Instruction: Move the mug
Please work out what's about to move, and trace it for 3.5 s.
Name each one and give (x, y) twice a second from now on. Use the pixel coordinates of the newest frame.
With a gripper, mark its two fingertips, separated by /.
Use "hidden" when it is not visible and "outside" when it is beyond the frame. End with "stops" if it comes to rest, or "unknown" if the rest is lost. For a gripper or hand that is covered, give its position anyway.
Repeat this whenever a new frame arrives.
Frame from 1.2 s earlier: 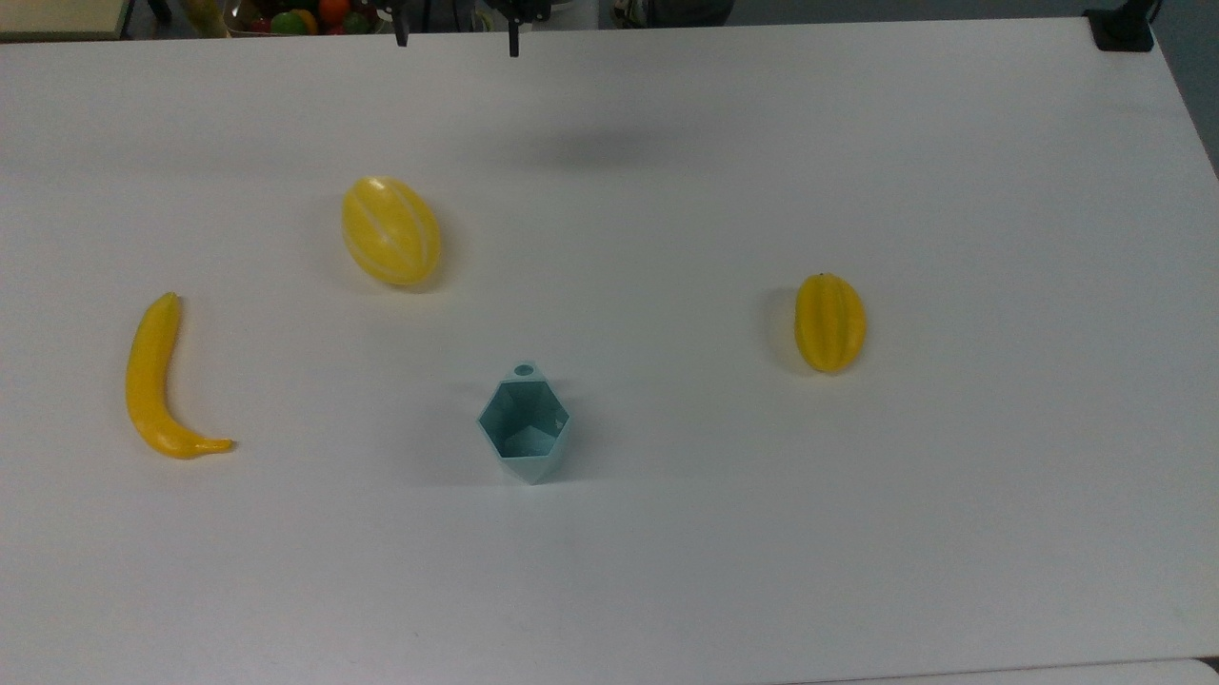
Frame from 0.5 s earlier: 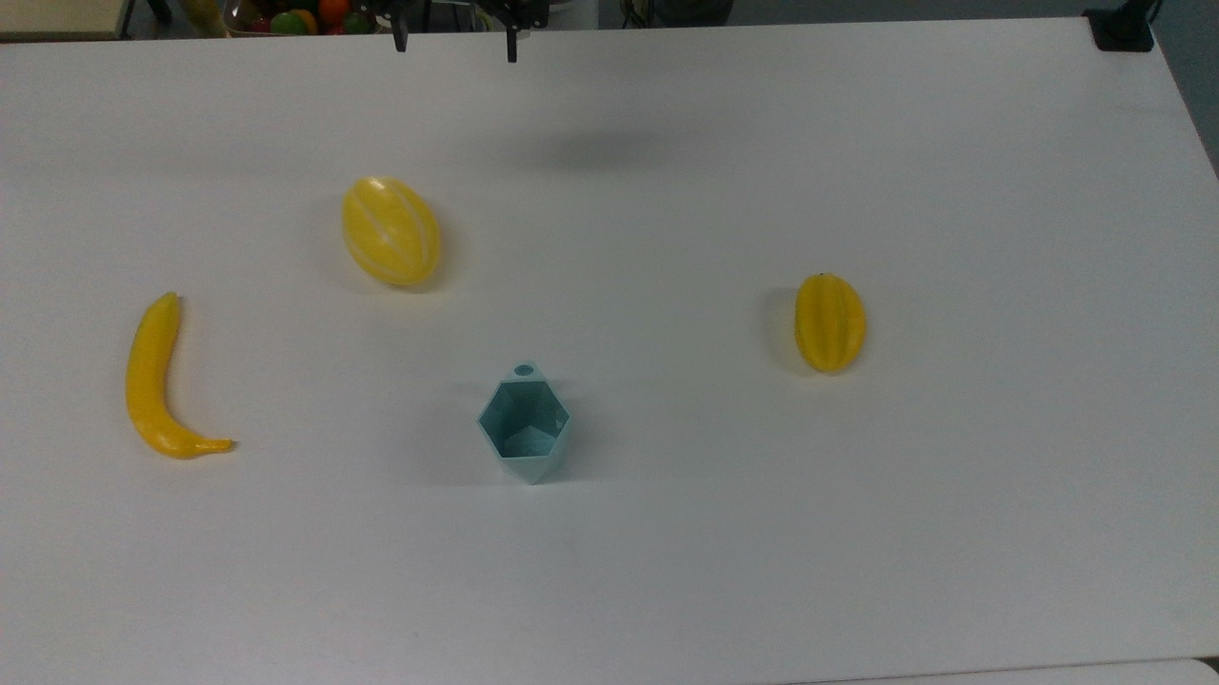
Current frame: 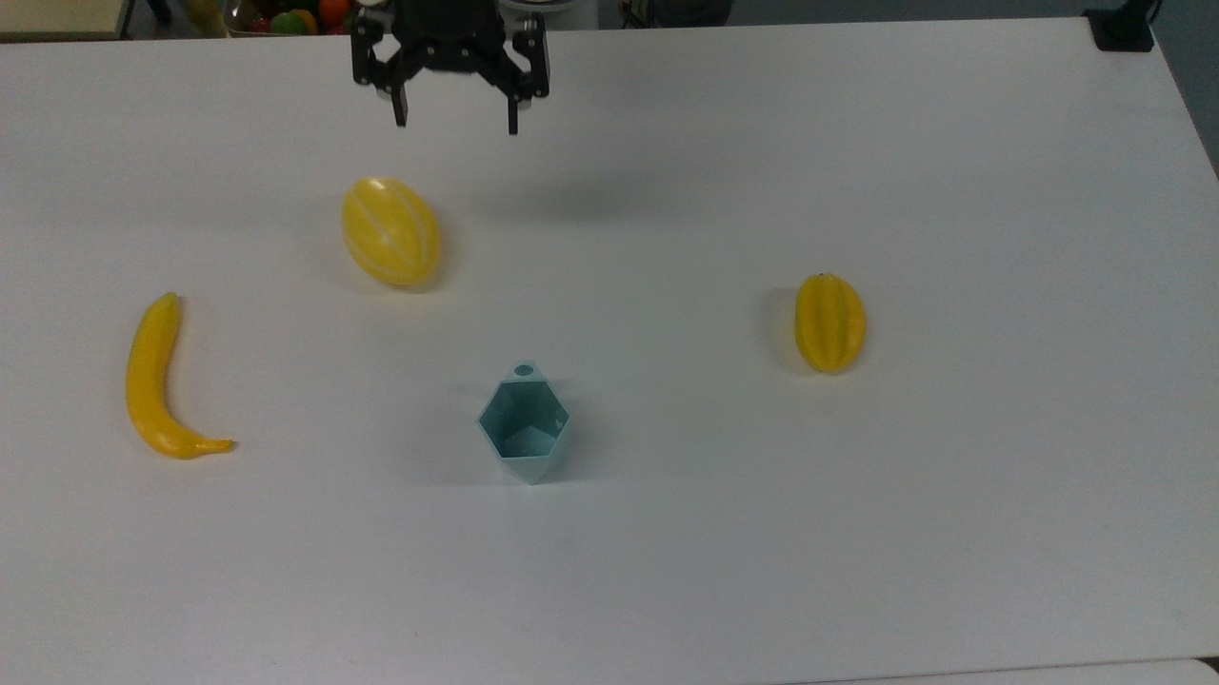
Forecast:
teal hexagonal mug: (524, 424) (524, 424) (524, 424) (525, 421) (529, 413) (524, 260) (528, 232) (528, 223)
gripper: (407, 130)/(508, 136) (441, 305)/(533, 303) (479, 383)/(561, 379) (520, 400)/(544, 399) (521, 383)/(544, 382) (515, 226)/(537, 226) (523, 204)/(543, 204) (501, 177)/(559, 179)

